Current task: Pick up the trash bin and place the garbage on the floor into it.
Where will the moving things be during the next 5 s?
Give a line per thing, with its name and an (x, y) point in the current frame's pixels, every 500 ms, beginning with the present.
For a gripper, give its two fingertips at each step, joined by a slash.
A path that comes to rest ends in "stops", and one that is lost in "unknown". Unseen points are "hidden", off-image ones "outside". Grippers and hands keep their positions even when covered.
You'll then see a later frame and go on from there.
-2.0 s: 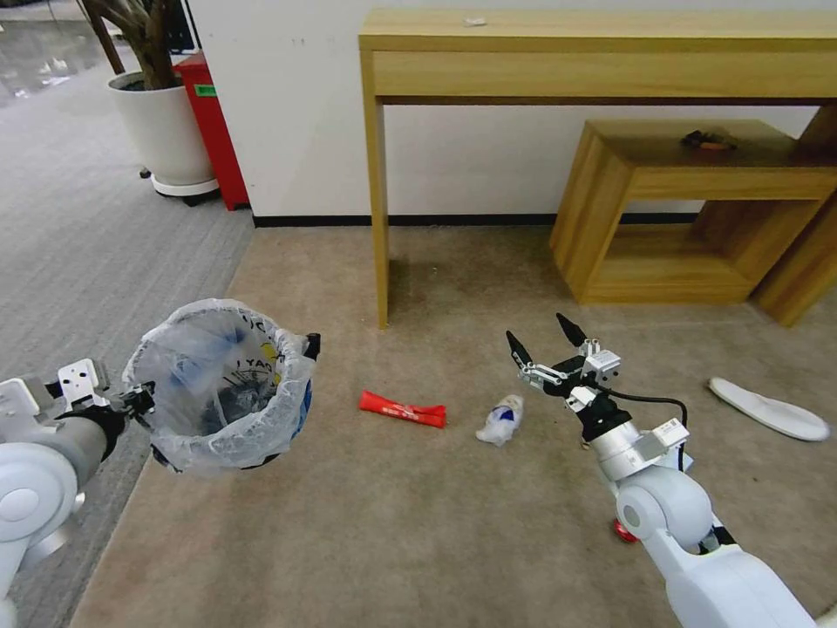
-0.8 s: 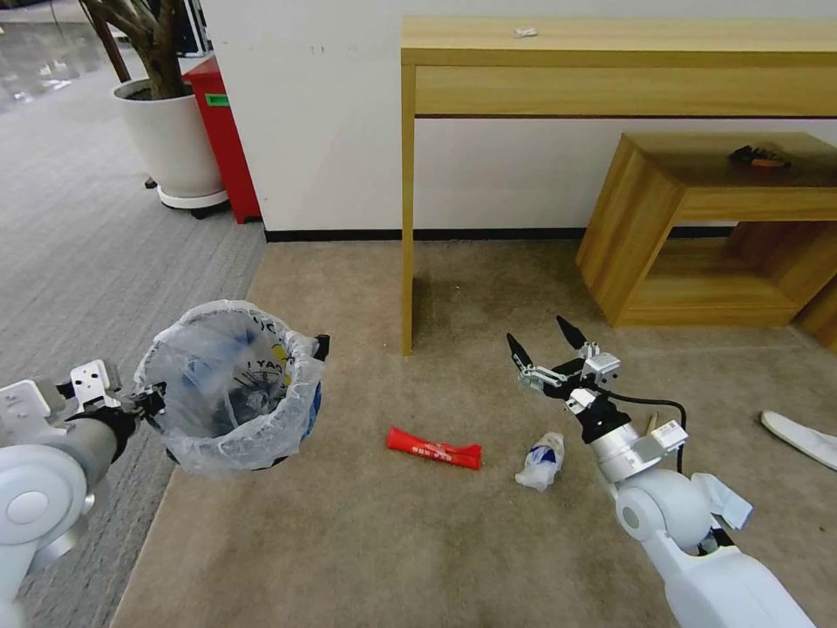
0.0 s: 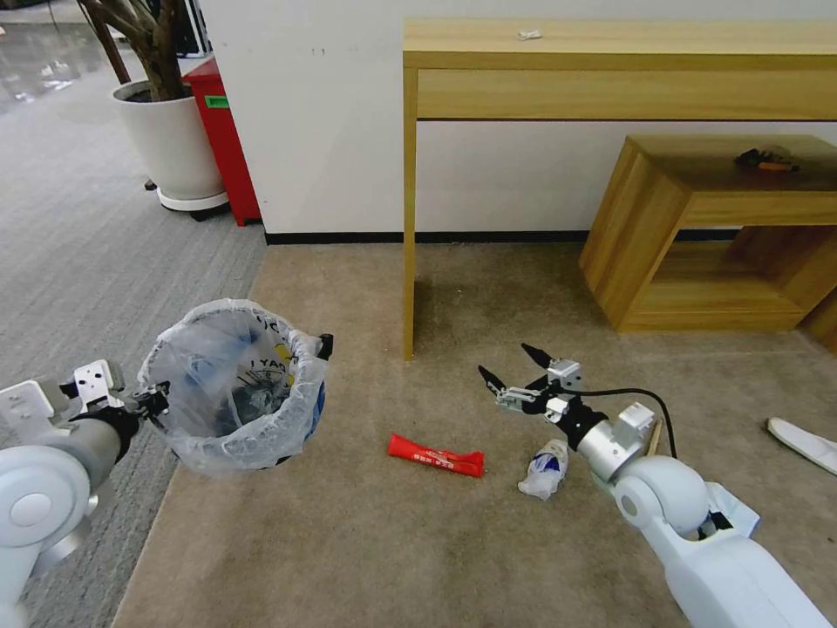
robot's right gripper: (524, 347)/(481, 369) (487, 374)/(455, 405) (479, 414)/(458, 454) (476, 432)/(458, 473) (455, 440)/(440, 481) (452, 445)/(437, 485) (452, 446)/(438, 483) (456, 451)/(443, 485) (453, 457)/(441, 489) (463, 453)/(450, 484) (464, 456)/(453, 484)

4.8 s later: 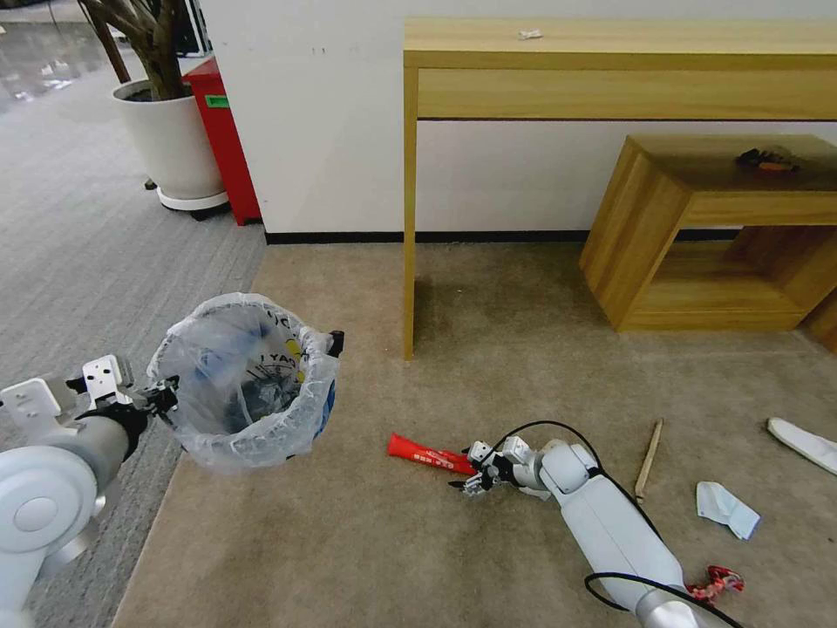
trash bin with plastic liner: (243, 382) (244, 382) (245, 382) (246, 382) (249, 384) (252, 388) (258, 392) (273, 402) (311, 416) (355, 430) (363, 429)
long red wrapper: (435, 457) (439, 457) (442, 458) (450, 459) (460, 457) (474, 448) (499, 418) (504, 382) (500, 328) (464, 305) (449, 309)
robot's left gripper: (176, 380)/(176, 380) (175, 380)/(175, 380) (176, 379)/(176, 379) (177, 379)/(178, 379) (180, 379)/(180, 379) (185, 384)/(185, 384) (189, 386)/(189, 386) (206, 394)/(206, 394) (247, 406)/(248, 406) (292, 413)/(292, 413) (314, 409)/(314, 409)
robot's right gripper: (465, 453)/(452, 485) (465, 459)/(457, 481) (471, 463)/(465, 477) (481, 467)/(480, 469) (485, 463)/(485, 464) (490, 433)/(490, 433) (504, 404)/(504, 404) (516, 361)/(516, 361) (510, 302)/(510, 302) (466, 285)/(465, 285) (425, 304)/(424, 305)

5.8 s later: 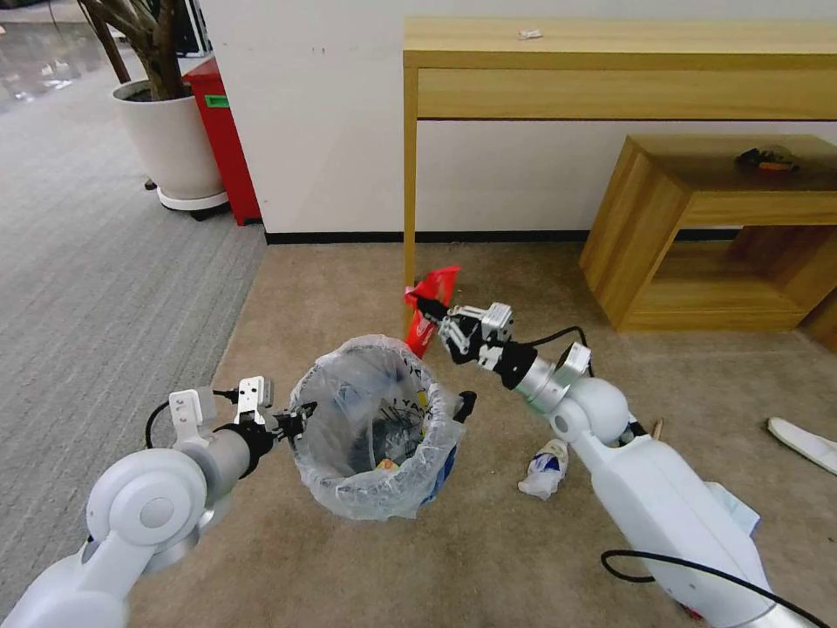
trash bin with plastic liner: (377, 428) (376, 430) (375, 432) (373, 433) (370, 432) (374, 427) (374, 427) (361, 425) (348, 423) (305, 415) (294, 413)
long red wrapper: (425, 314) (420, 306) (415, 298) (411, 291) (413, 289) (394, 352) (387, 373) (365, 400) (342, 426) (298, 425) (284, 425)
robot's left gripper: (314, 407)/(315, 407) (314, 411)/(314, 411) (315, 415)/(315, 415) (312, 412)/(312, 412) (308, 411)/(309, 411) (311, 407)/(311, 407) (312, 406)/(312, 406) (309, 406)/(309, 406) (291, 407)/(291, 406) (239, 399)/(239, 399) (229, 401)/(229, 401)
robot's right gripper: (413, 300)/(412, 300) (435, 245)/(435, 246) (433, 227)/(433, 227) (418, 268)/(417, 269) (412, 270)/(412, 270) (399, 328)/(399, 328) (393, 347)/(392, 349) (412, 328)/(395, 362) (474, 290)/(436, 332) (594, 261)/(538, 272) (656, 270)/(594, 275)

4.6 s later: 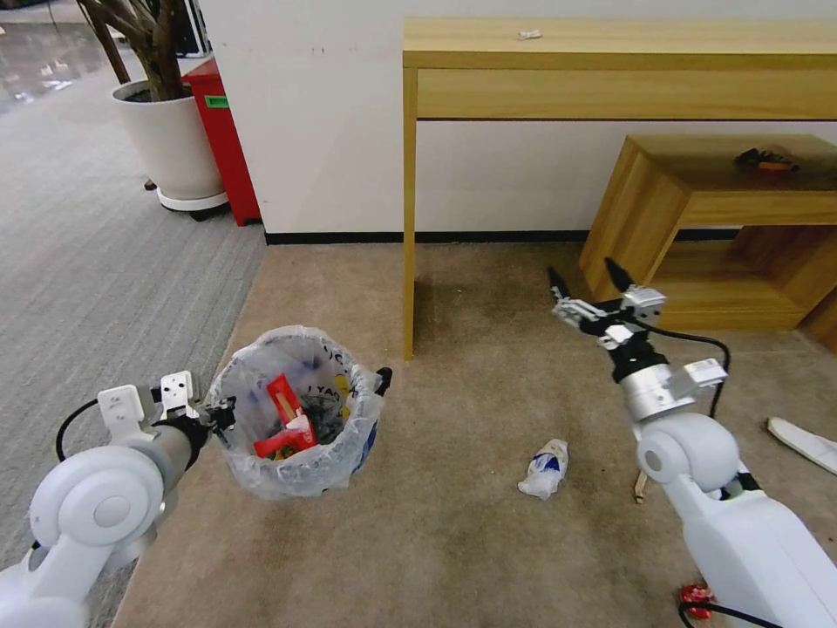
trash bin with plastic liner: (296, 413) (296, 414) (301, 416) (301, 416) (303, 416) (303, 417) (300, 417) (288, 415) (271, 414) (259, 412) (261, 413)
long red wrapper: (288, 424) (285, 426) (292, 428) (292, 428) (293, 427) (293, 427) (291, 427) (278, 426) (263, 423) (252, 423) (254, 424)
crumpled white and blue plastic bag: (544, 470) (544, 470) (541, 469) (523, 462) (477, 450) (442, 444) stops
robot's left gripper: (233, 401)/(233, 401) (230, 401)/(230, 401) (235, 402)/(235, 402) (236, 401)/(236, 401) (238, 402)/(238, 402) (239, 402)/(239, 402) (238, 403)/(238, 403) (222, 401)/(223, 401) (206, 403)/(206, 403) (194, 402)/(194, 402) (197, 404)/(197, 403)
robot's right gripper: (610, 261)/(553, 270) (658, 275)/(595, 280) (649, 281)/(588, 288) (643, 287)/(582, 296) (639, 291)/(579, 300) (634, 296)/(574, 306) (607, 308)/(551, 322) (538, 349)/(493, 365) (485, 395)/(443, 403) (431, 433)/(390, 434) (437, 451)/(396, 453)

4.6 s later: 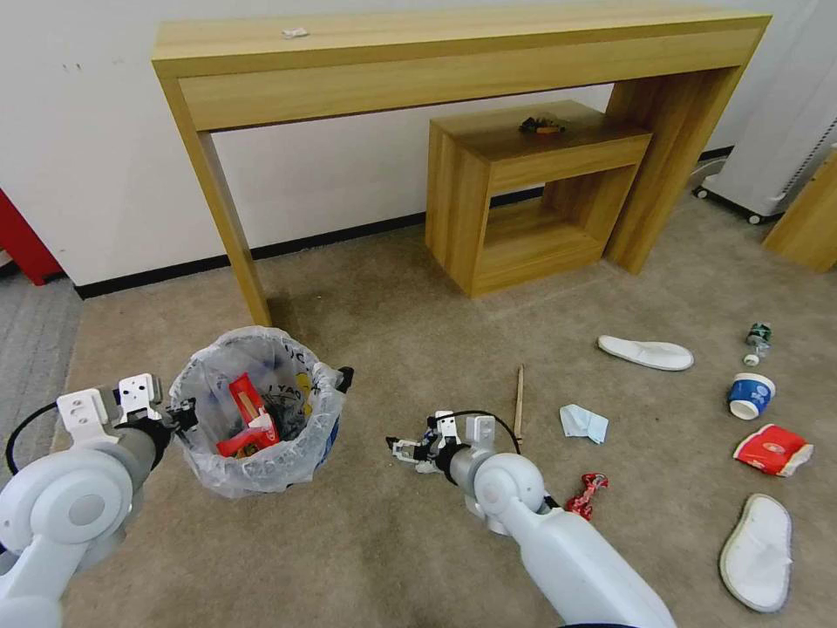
crumpled white and blue plastic bag: (437, 444) (437, 444) (437, 440) (438, 434) (443, 434) (445, 433) (437, 435) (435, 436) (435, 437) (441, 425) (448, 409)
robot's right gripper: (429, 440)/(387, 441) (440, 452)/(400, 454) (451, 451)/(410, 452) (461, 447)/(421, 447) (467, 449)/(428, 449) (471, 443)/(437, 444) (479, 443)/(440, 444) (464, 442)/(426, 446) (453, 445)/(423, 449) (449, 453)/(440, 454) (448, 436)/(448, 436)

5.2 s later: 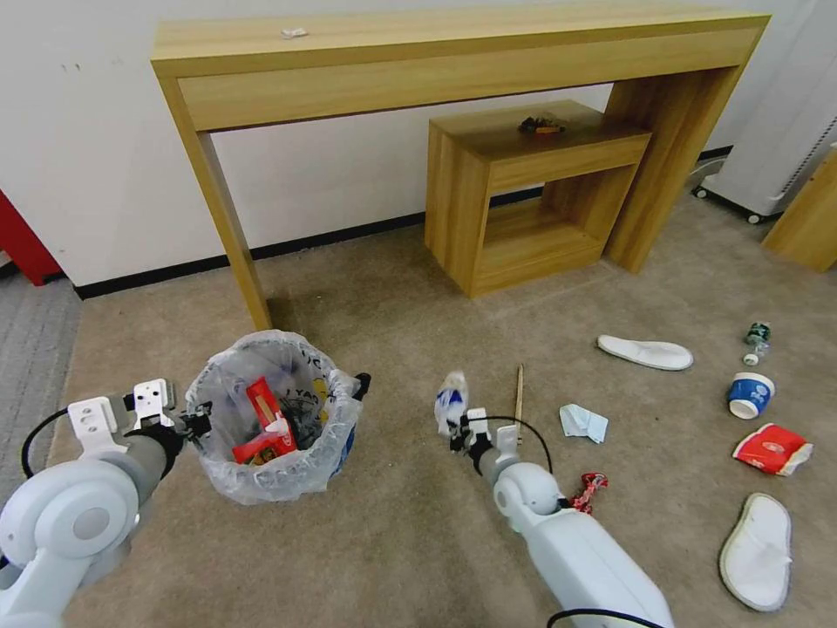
trash bin with plastic liner: (273, 417) (303, 430) (341, 440) (375, 429) (385, 417) (378, 413) (372, 413) (362, 413) (339, 407) (313, 396) (315, 398)
long red wrapper: (267, 427) (294, 440) (330, 450) (365, 436) (378, 427) (370, 425) (365, 421) (351, 418) (326, 412) (301, 403) (303, 404)
crumpled white and blue plastic bag: (451, 403) (467, 328) (446, 273) (402, 300) (377, 338) (372, 373) (360, 422) (346, 441) (322, 435) (298, 427) (301, 429)
robot's left gripper: (209, 406)/(210, 406) (242, 416)/(243, 416) (281, 419)/(281, 419) (321, 403)/(322, 403) (331, 390)/(331, 390) (323, 389)/(324, 389) (314, 391)/(315, 391) (307, 390)/(307, 390) (278, 388)/(278, 388) (251, 381)/(251, 381) (252, 383)/(252, 383)
robot's right gripper: (449, 420)/(449, 420) (463, 348)/(463, 348) (441, 307)/(441, 307) (398, 341)/(398, 341) (384, 381)/(384, 382) (390, 381)/(384, 398) (402, 355)/(382, 408) (426, 323)/(399, 379) (584, 255)/(533, 267) (690, 270)/(627, 277) (708, 282)/(641, 289)

